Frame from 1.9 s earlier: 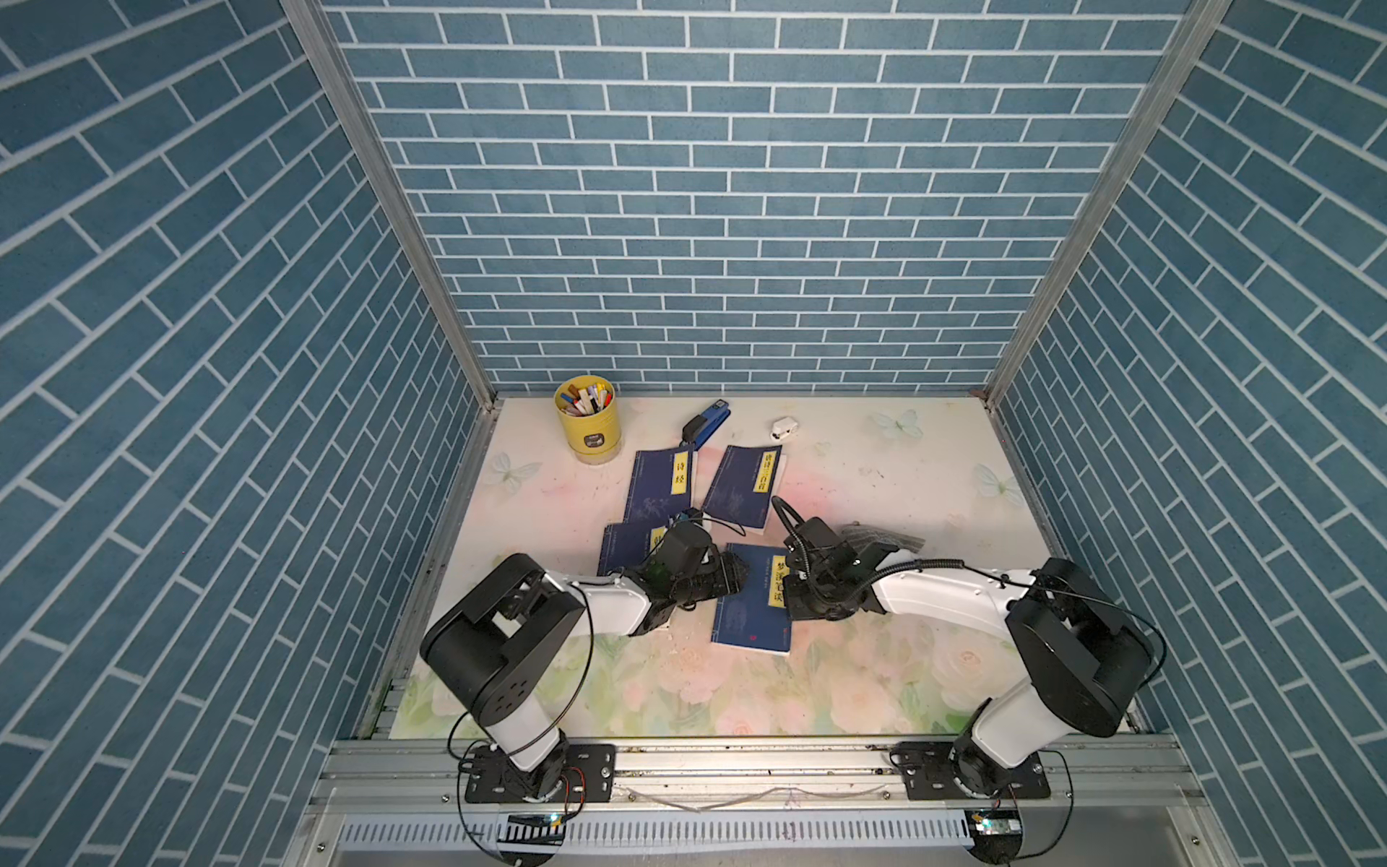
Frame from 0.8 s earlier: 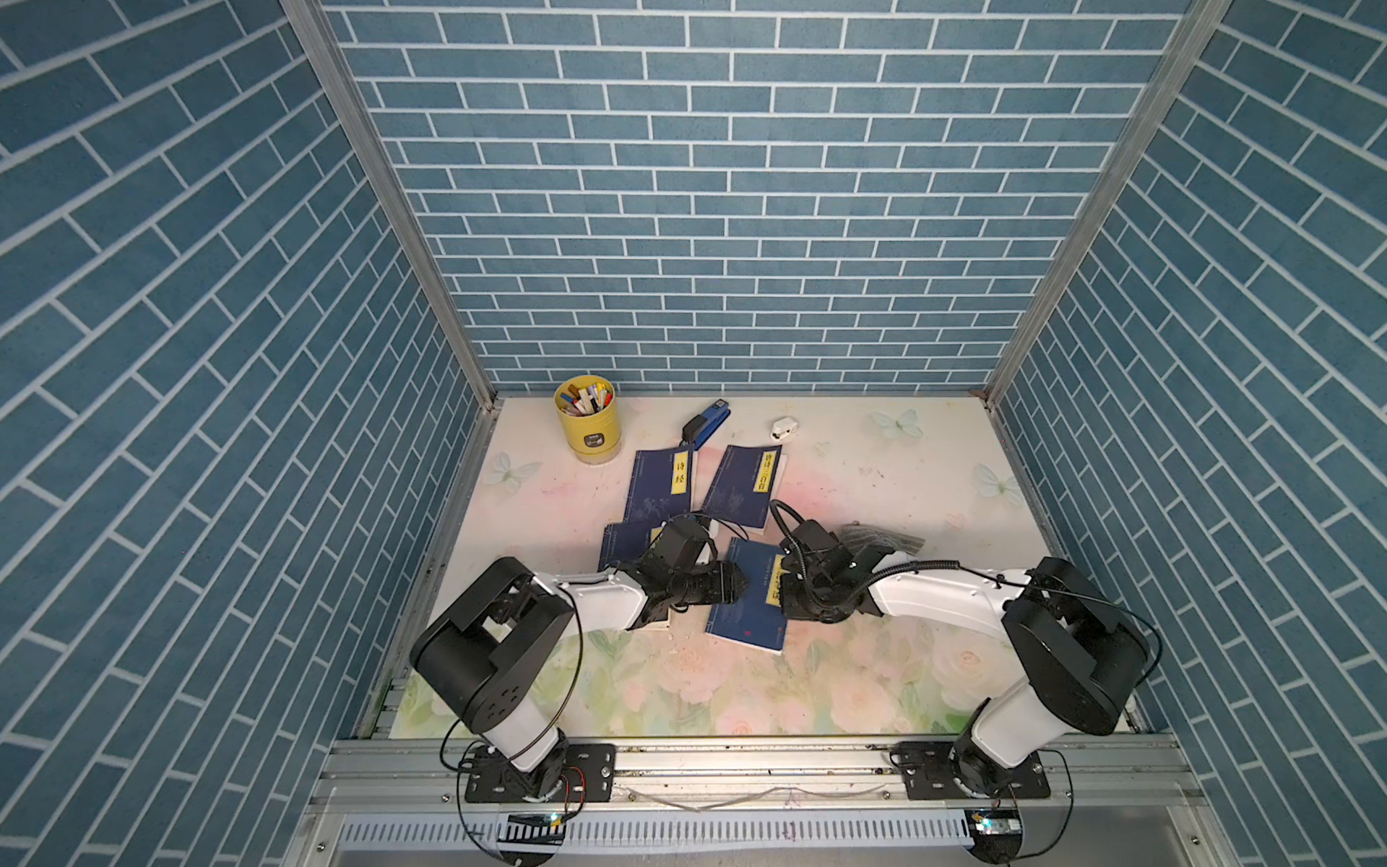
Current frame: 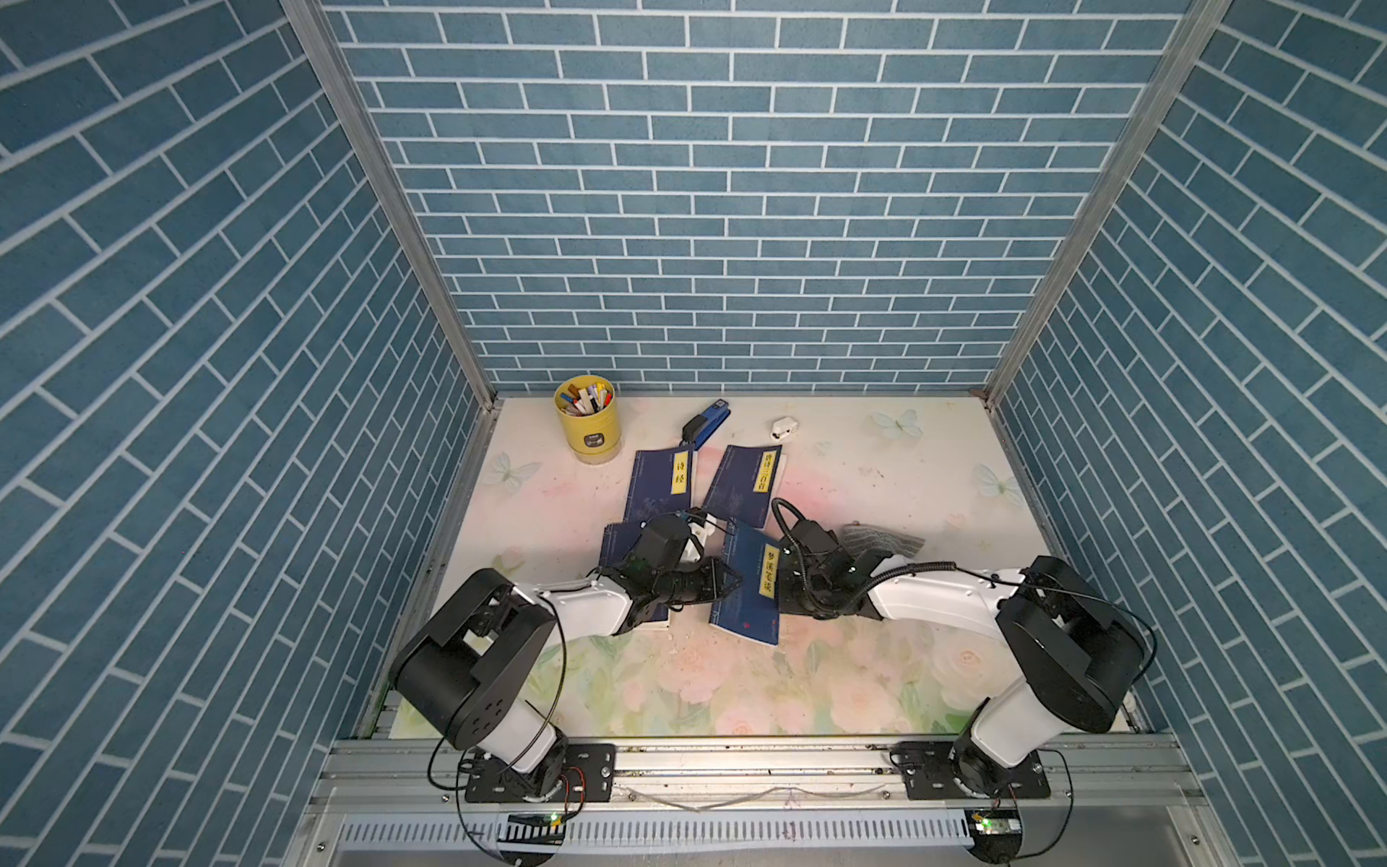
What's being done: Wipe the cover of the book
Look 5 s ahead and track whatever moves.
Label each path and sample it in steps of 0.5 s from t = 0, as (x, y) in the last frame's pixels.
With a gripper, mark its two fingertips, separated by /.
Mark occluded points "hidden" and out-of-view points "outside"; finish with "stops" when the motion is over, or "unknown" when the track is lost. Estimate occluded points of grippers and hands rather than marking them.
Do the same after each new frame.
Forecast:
blue book with yellow label: (748, 583) (711, 544) (680, 554) (649, 564) (637, 569) stops
robot's left gripper: (737, 580)/(742, 579) (699, 545)/(703, 544) (633, 537)/(636, 535) (623, 562)/(626, 561) (621, 570)/(625, 568) (615, 573)/(628, 567) (606, 570)/(628, 561) (597, 569)/(625, 557) stops
robot's right gripper: (777, 599)/(784, 600) (766, 533)/(793, 532) (768, 510)/(796, 508) (770, 505)/(797, 502) (770, 501)/(797, 498) (769, 503)/(796, 500) (762, 511)/(788, 508) (726, 543)/(752, 535) (696, 562)/(722, 551) (680, 573)/(706, 559) (676, 581)/(701, 566)

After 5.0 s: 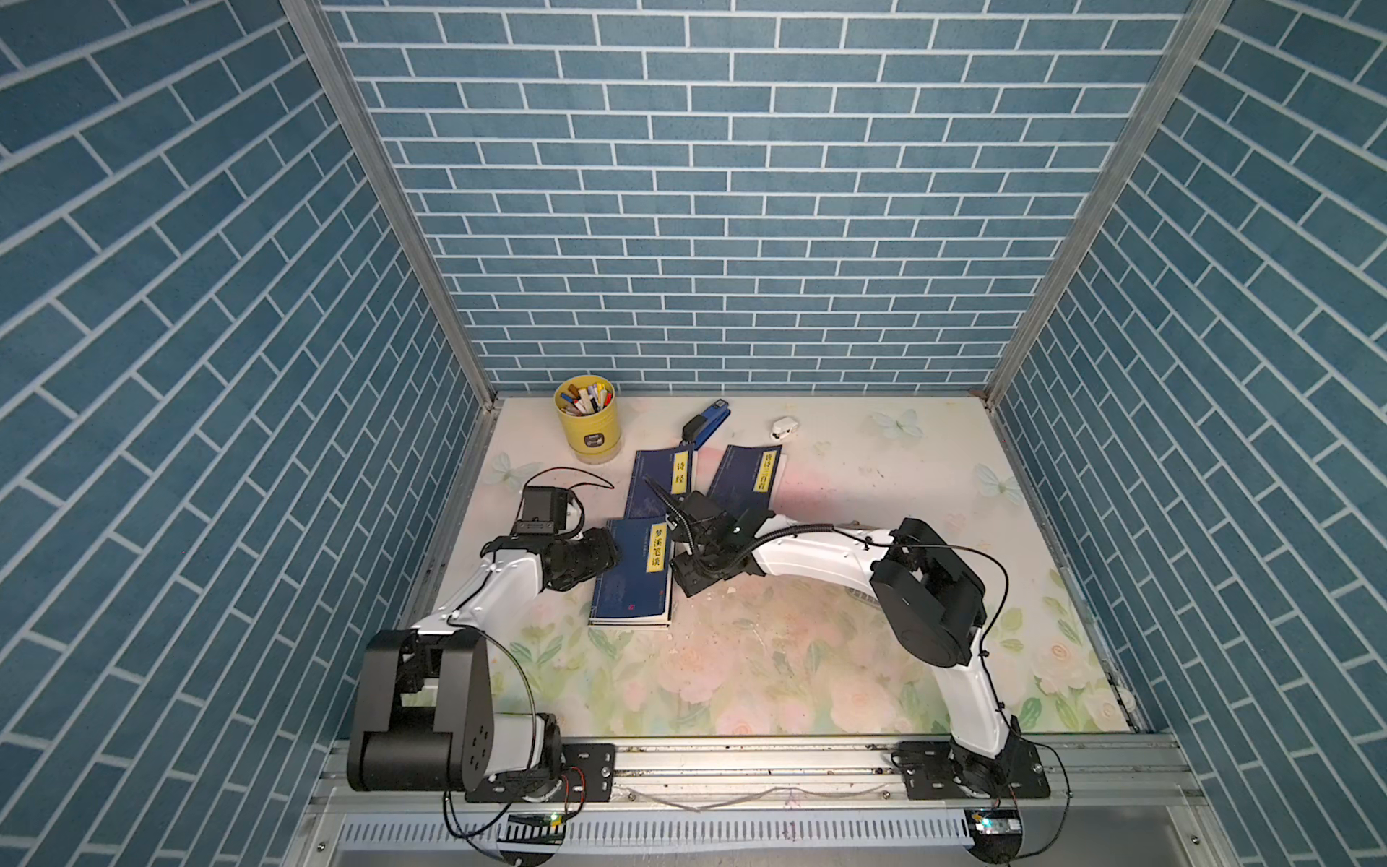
navy book with yellow label: (741, 483) (741, 483) (741, 483) (741, 483) (741, 483) (741, 484) (745, 497) (763, 543) (774, 594) stops
robot's left gripper: (593, 566)/(621, 552) (595, 567)/(622, 553) (585, 534)/(615, 521) (612, 497)/(656, 482) (635, 491)/(677, 479) (647, 487)/(688, 476) (649, 491)/(690, 480) (658, 497)/(698, 487) (680, 501)/(720, 494) (687, 504)/(728, 500) (689, 504)/(729, 502)
robot's right gripper: (676, 581)/(701, 566) (675, 580)/(701, 566) (717, 542)/(744, 530) (777, 479)/(803, 477) (766, 475)/(784, 475) (762, 477)/(769, 478) (764, 488)/(764, 488) (787, 537)/(787, 537) (804, 580)/(816, 579) (840, 556)/(876, 550) (857, 572)/(901, 561)

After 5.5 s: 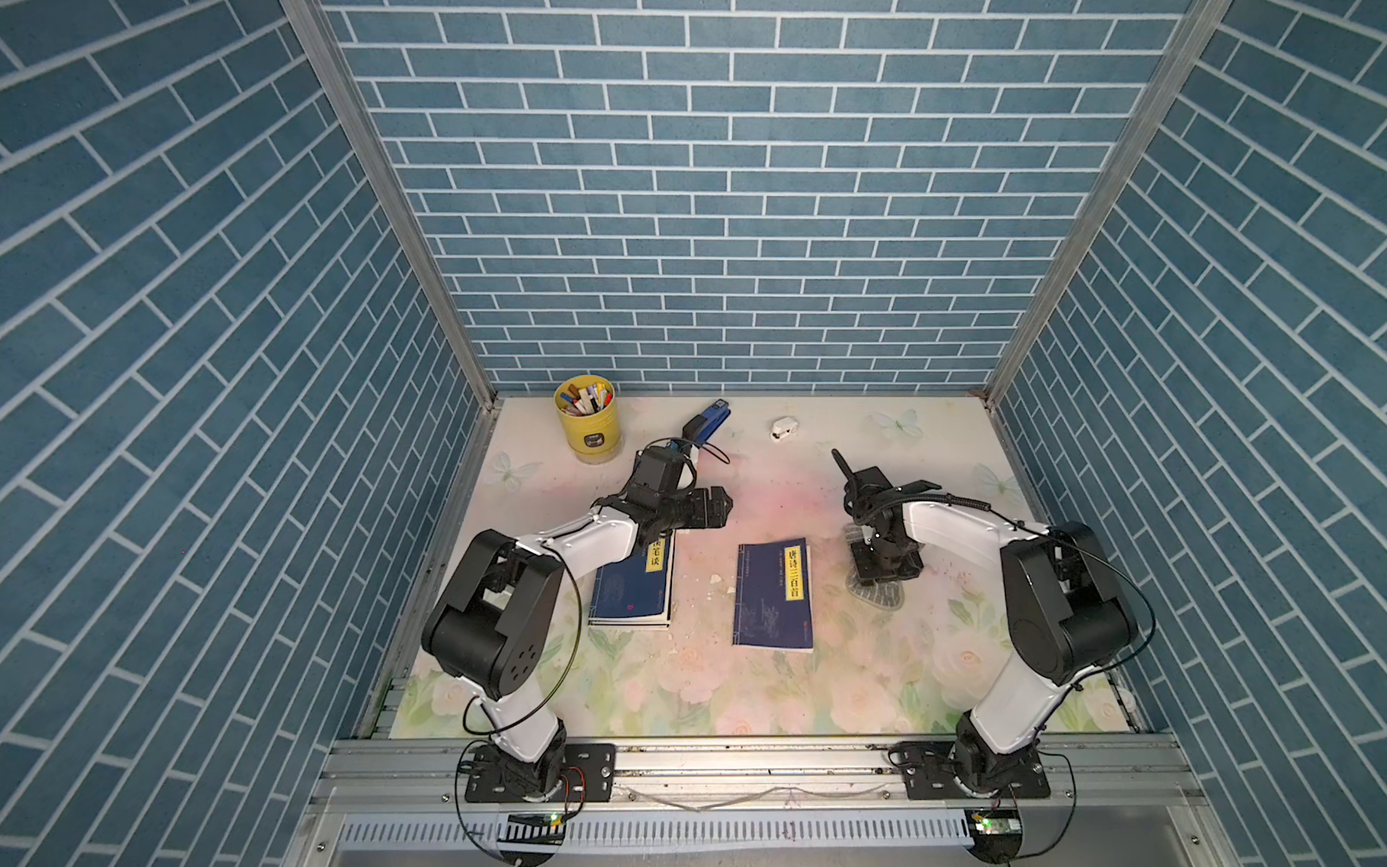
grey striped cloth: (878, 564) (865, 542) (867, 542) (869, 542) (867, 537) (865, 531) (806, 501) (763, 548) (768, 579) (772, 593) (775, 567)
robot's left gripper: (690, 504)/(731, 503) (690, 504)/(731, 503) (690, 505)/(731, 504) (690, 504)/(731, 504) (690, 506)/(730, 506) (688, 507)/(729, 506) (681, 500)/(723, 501) (668, 491)/(712, 490) (663, 493)/(707, 491) stops
robot's right gripper: (867, 582)/(893, 578) (850, 547)/(869, 551) (851, 538)/(893, 536) (843, 540)/(884, 532) (854, 541)/(876, 537) (863, 538)/(864, 538) (816, 506)/(817, 505) (771, 552)/(772, 551) (778, 592)/(780, 591) (784, 586)/(786, 585) (787, 578)/(789, 577)

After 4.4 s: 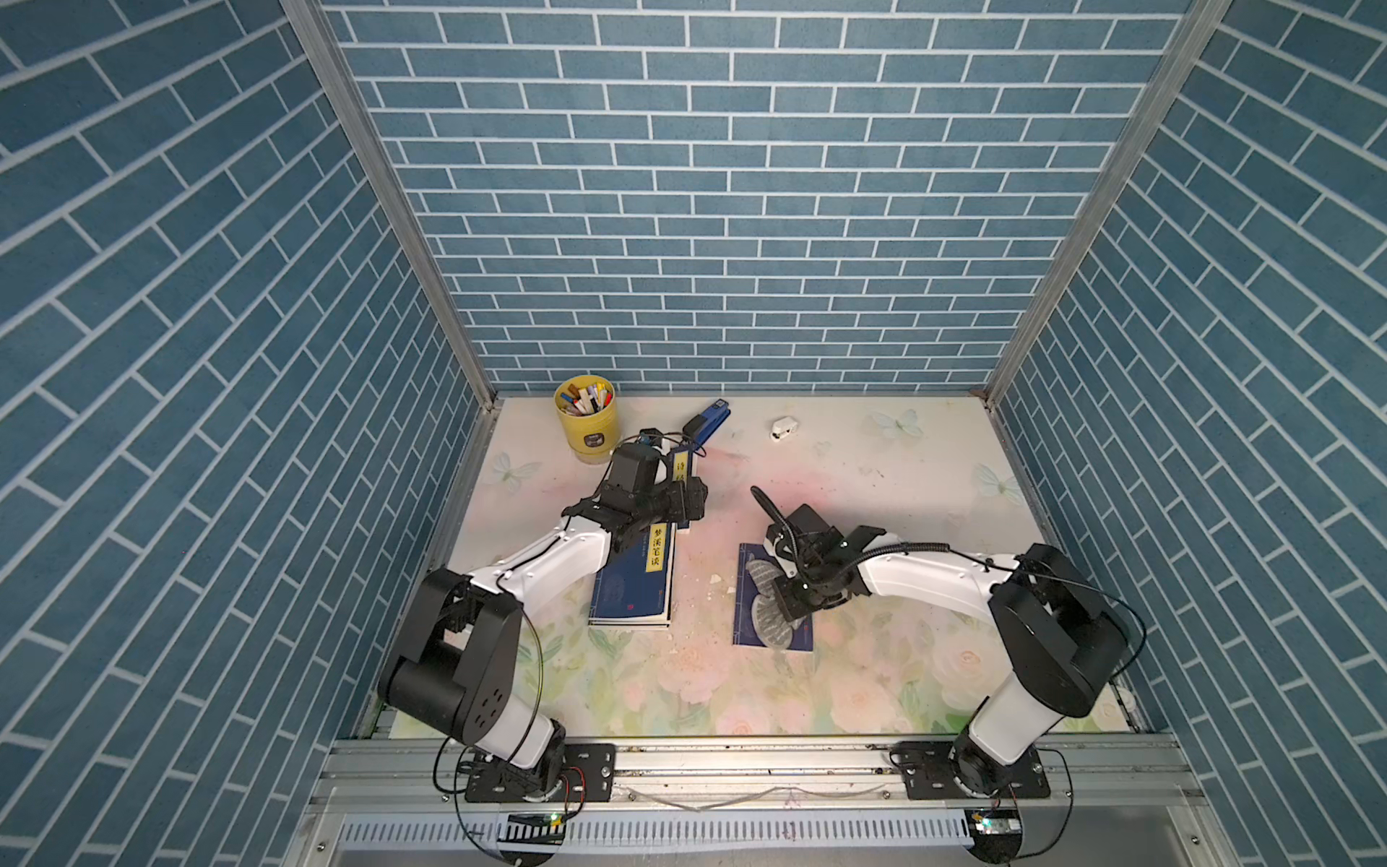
grey striped cloth: (772, 603) (776, 555) (774, 618) (775, 624) (773, 614) (758, 562) (749, 588) (746, 570) (733, 559) (730, 583) (730, 587)
robot's left gripper: (660, 492)/(705, 490) (656, 498)/(701, 496) (655, 497)/(700, 493) (654, 496)/(699, 492) (654, 497)/(699, 493) (652, 497)/(697, 492) (646, 492)/(692, 487) (644, 498)/(689, 492) (639, 494)/(684, 488) stops
robot's right gripper: (784, 606)/(785, 606) (786, 565)/(787, 565) (787, 630)/(789, 629) (791, 641)/(793, 640) (785, 623)/(787, 623) (771, 559)/(772, 559) (759, 624)/(760, 623) (755, 577)/(756, 577) (745, 570)/(747, 570) (743, 570)/(745, 570) (741, 607)/(743, 606)

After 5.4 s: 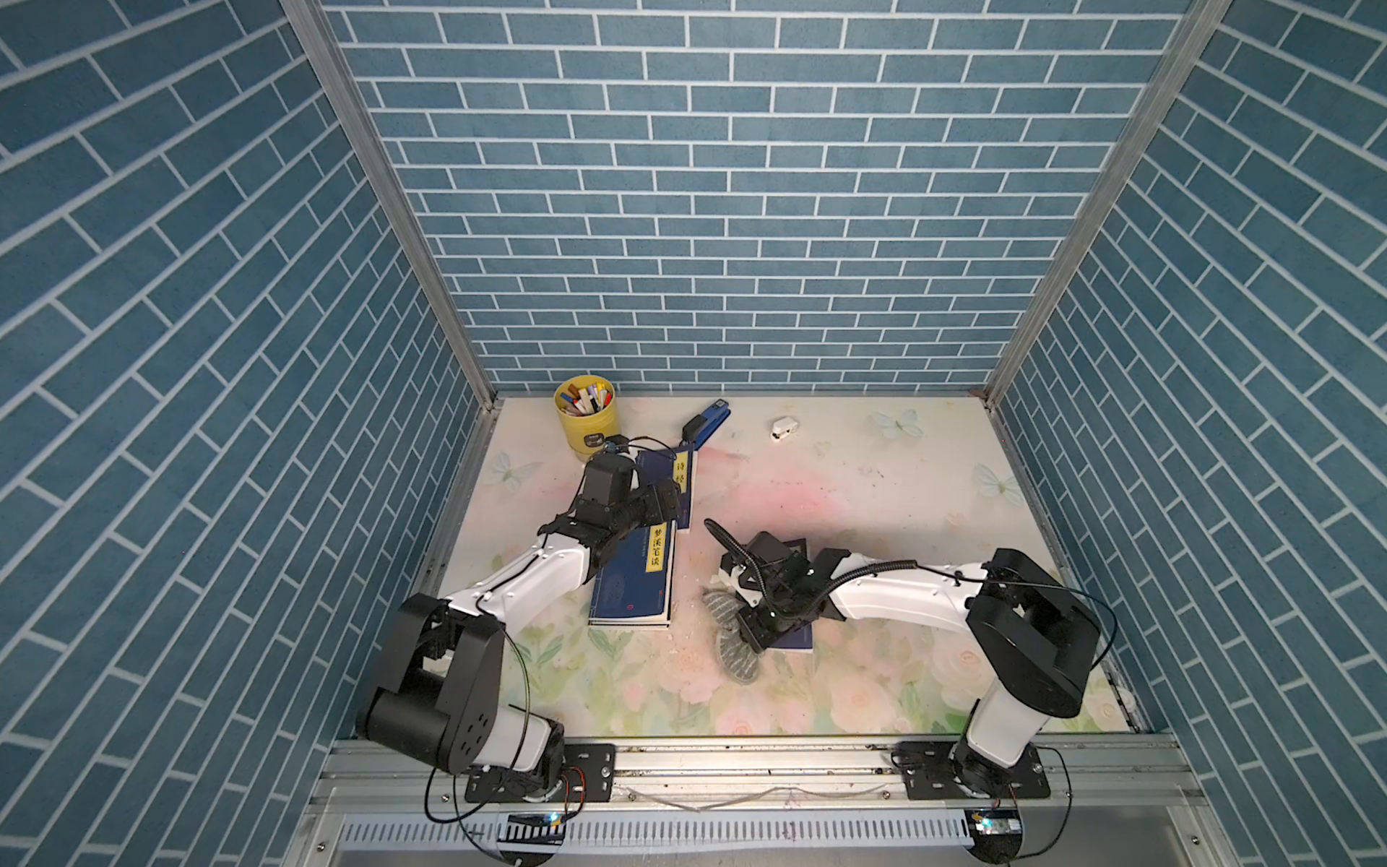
grey striped cloth: (730, 631) (734, 572) (734, 562) (730, 609) (738, 588) (743, 557) (756, 608) (760, 567) (764, 587) (767, 617) (763, 561)
robot's right gripper: (745, 636)/(746, 635) (746, 559)/(747, 558) (740, 561)/(742, 560) (741, 606)/(742, 605) (752, 605)/(754, 604) (756, 562)/(757, 562) (773, 626)/(774, 626) (775, 565)/(776, 565) (777, 619)/(778, 619) (784, 626)/(786, 626) (775, 562)/(777, 562)

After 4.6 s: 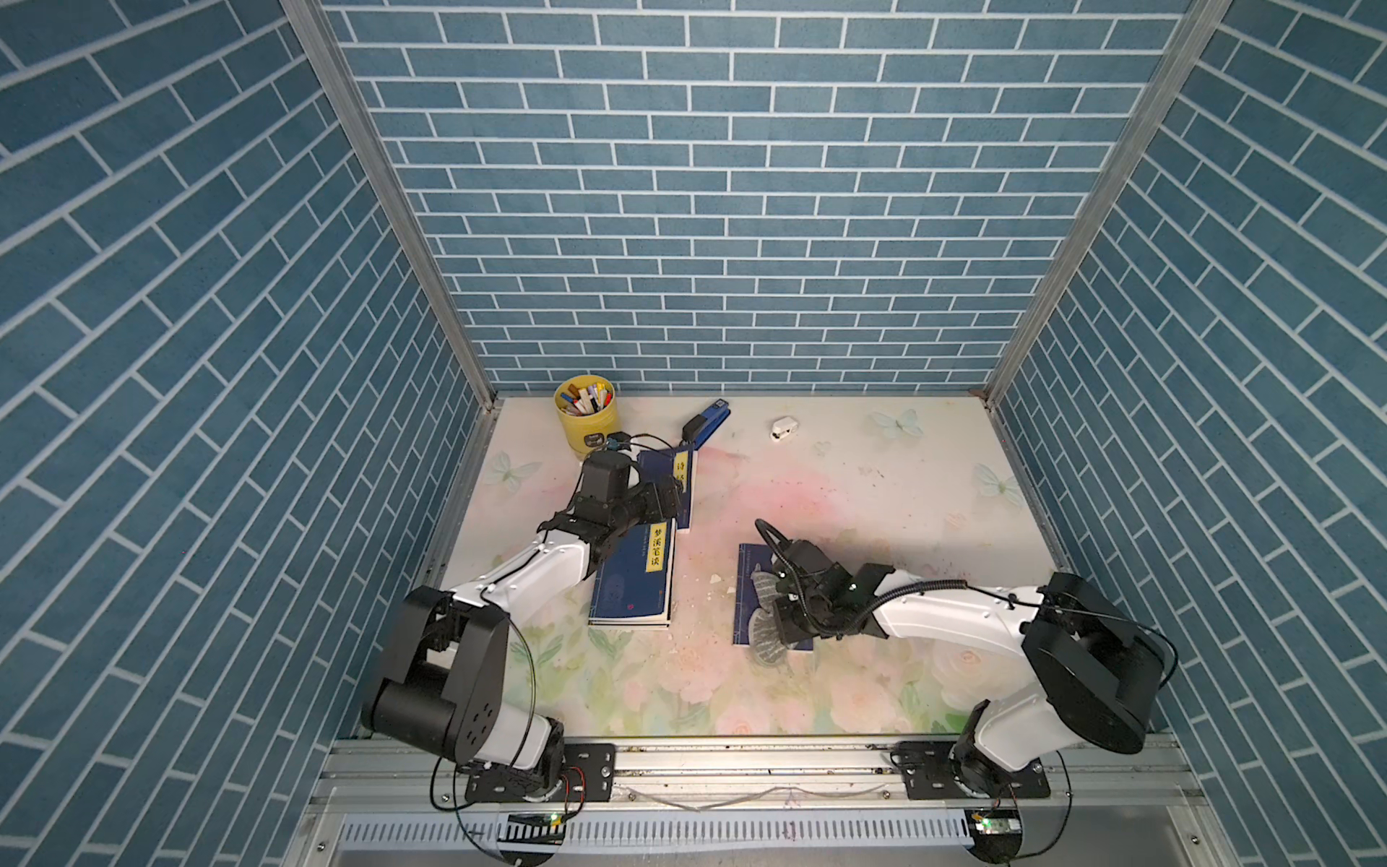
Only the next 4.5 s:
grey striped cloth: (767, 616) (763, 553) (743, 559) (760, 569) (791, 574) (873, 555) stops
robot's left gripper: (636, 492)/(680, 485) (639, 491)/(683, 486) (639, 489)/(684, 485) (635, 490)/(680, 485) (652, 500)/(697, 500) (686, 518)/(733, 526) (697, 535)/(743, 543) (696, 545)/(742, 552) (698, 559)/(742, 565) (709, 584)/(751, 589)
robot's right gripper: (785, 624)/(786, 624) (773, 561)/(774, 560) (752, 565)/(754, 564) (773, 622)/(774, 621) (804, 581)/(805, 580) (871, 557)/(876, 557) (867, 549)/(902, 549) (858, 541)/(899, 539) (807, 580)/(833, 575) (798, 603)/(811, 603)

